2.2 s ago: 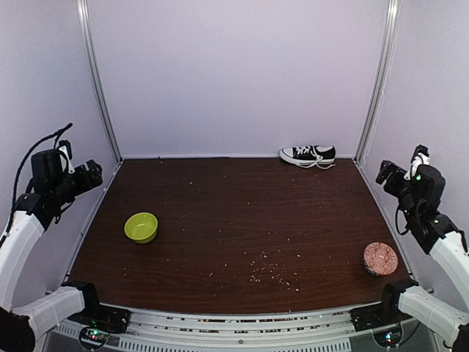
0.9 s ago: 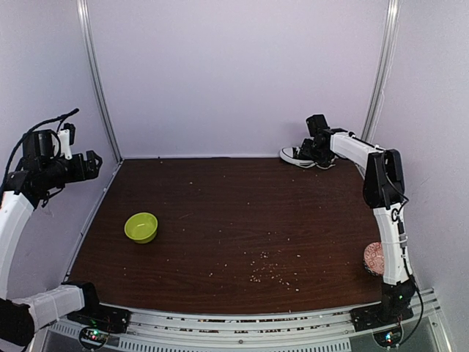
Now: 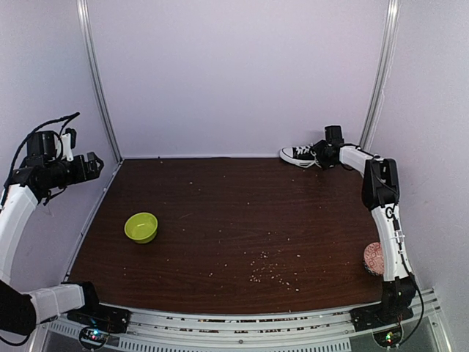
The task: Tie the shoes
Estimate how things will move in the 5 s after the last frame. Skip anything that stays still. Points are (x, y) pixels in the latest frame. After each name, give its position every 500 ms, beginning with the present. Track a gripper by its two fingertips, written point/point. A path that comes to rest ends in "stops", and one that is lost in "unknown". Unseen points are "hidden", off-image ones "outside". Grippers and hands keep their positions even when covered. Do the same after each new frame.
black sneaker with white laces: (308, 155) (308, 156) (308, 168) (298, 199) (284, 233) (282, 242) stops
left gripper: (91, 153)/(103, 163) (90, 153)/(102, 162) (88, 153)/(101, 162) (90, 154)/(103, 164) (98, 158)/(111, 168) (126, 168)/(135, 175) (193, 188)/(202, 196) (255, 209)/(261, 217) (265, 219)/(268, 227) (270, 224)/(271, 231) (268, 230)/(270, 234)
right gripper: (312, 147)/(316, 159) (309, 150)/(311, 158) (306, 153)/(307, 158) (296, 169)/(297, 175) (286, 193)/(287, 201) (294, 197)/(295, 209) (285, 213)/(288, 223) (275, 227)/(282, 235) (274, 228)/(280, 235) (276, 229)/(281, 236) (290, 232)/(292, 239)

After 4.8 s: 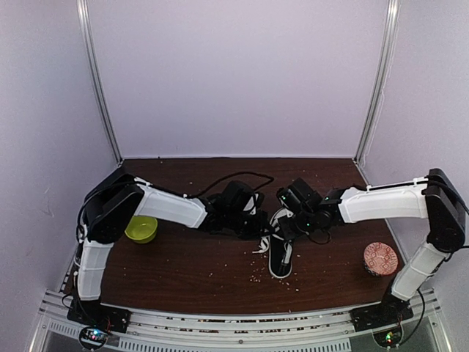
black sneaker with white laces: (281, 243) (285, 251) (280, 251) (280, 251) (280, 251) (279, 250) (278, 250) (276, 251) stops
left gripper: (270, 227)/(273, 232) (264, 235)/(264, 238) (252, 238)/(254, 243) (269, 223)/(271, 229) (287, 228)/(290, 234) (287, 235)/(290, 239) (275, 235)/(277, 239) (261, 235)/(262, 239) (249, 235)/(249, 238) (251, 235)/(251, 237) (253, 233)/(253, 236)
right gripper: (278, 230)/(282, 236) (313, 236)/(312, 246) (327, 228)/(327, 238) (317, 232)/(320, 241) (303, 237)/(304, 248) (295, 234)/(296, 245) (294, 232)/(295, 240) (293, 228)/(295, 234) (288, 225)/(291, 229) (267, 225)/(272, 232) (264, 229)/(268, 237)

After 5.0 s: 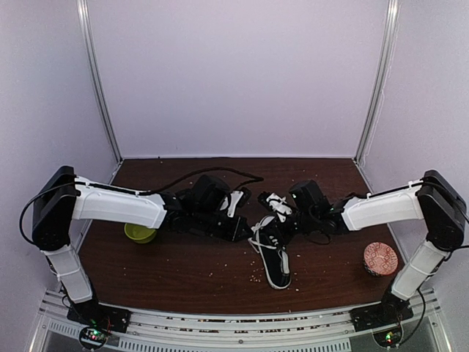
left gripper: (253, 232)/(253, 235) (248, 232)/(248, 235) (248, 231)/(248, 234) (247, 230)/(247, 233) (242, 226)/(244, 231) (277, 216)/(278, 223) (289, 223)/(283, 230) (302, 222)/(299, 228) (308, 219)/(305, 224) (295, 211)/(294, 215) (251, 202)/(250, 205)
right gripper: (264, 230)/(268, 237) (274, 221)/(278, 229) (265, 226)/(269, 232) (265, 223)/(270, 230) (301, 216)/(303, 220) (313, 217)/(314, 222) (311, 218)/(312, 223) (309, 219)/(310, 224) (309, 219)/(310, 224) (310, 220)/(310, 225) (308, 228)/(309, 233)

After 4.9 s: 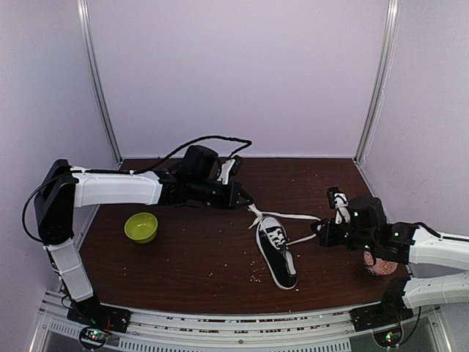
black sneaker with white laces: (276, 252) (276, 254) (273, 263) (273, 263) (273, 263) (273, 263) (273, 263) (273, 263) (279, 260) (289, 253) (286, 254)
left gripper: (254, 200)/(252, 204) (237, 208)/(235, 212) (230, 206)/(229, 210) (229, 208)/(231, 215) (246, 224)/(249, 231) (239, 234)/(238, 240) (239, 235)/(236, 242) (247, 225)/(245, 230) (266, 216)/(264, 219) (288, 220)/(286, 223) (287, 219)/(285, 221)
right gripper: (311, 224)/(312, 230) (292, 244)/(293, 248) (294, 241)/(295, 246) (307, 245)/(307, 252) (304, 246)/(304, 251) (300, 245)/(302, 251) (299, 245)/(301, 251) (300, 239)/(301, 244) (298, 225)/(299, 229) (295, 214)/(297, 219) (293, 216)/(295, 220)

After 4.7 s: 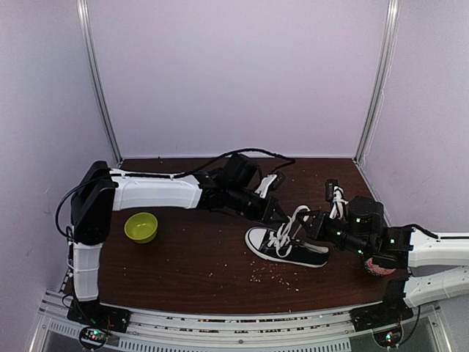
black sneaker with white laces: (287, 248) (285, 260) (279, 265) (278, 267) (280, 267) (281, 268) (281, 268) (286, 264) (291, 261) (290, 261) (288, 263)
left gripper: (289, 219)/(287, 221) (285, 219)/(283, 221) (280, 228)/(279, 231) (272, 235)/(269, 241) (268, 239)/(265, 247) (266, 242)/(263, 249) (266, 244)/(262, 251) (266, 246)/(261, 253) (262, 247)/(257, 253) (264, 240)/(261, 245) (278, 226)/(277, 230)
right gripper: (296, 214)/(298, 219) (291, 217)/(292, 222) (288, 218)/(289, 222) (289, 217)/(290, 222) (289, 217)/(290, 221) (289, 216)/(290, 221) (290, 217)/(291, 221) (290, 216)/(291, 220) (287, 217)/(289, 221) (283, 221)/(284, 225) (284, 219)/(286, 224)

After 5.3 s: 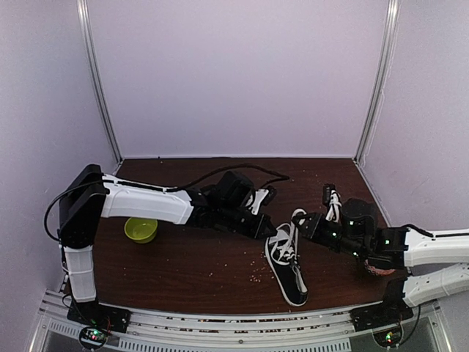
left gripper: (277, 231)/(276, 235) (261, 229)/(260, 233) (252, 230)/(251, 233) (249, 224)/(249, 227) (250, 224)/(249, 228) (253, 223)/(252, 227) (266, 227)/(265, 230) (285, 234)/(281, 239) (284, 239)/(278, 247) (278, 243)/(272, 250) (280, 241)/(272, 248)
right gripper: (292, 218)/(293, 222) (302, 246)/(303, 252) (310, 243)/(311, 249) (313, 233)/(316, 240) (294, 240)/(298, 245) (296, 239)/(298, 244) (313, 226)/(314, 229) (313, 193)/(314, 197) (304, 181)/(305, 185) stops

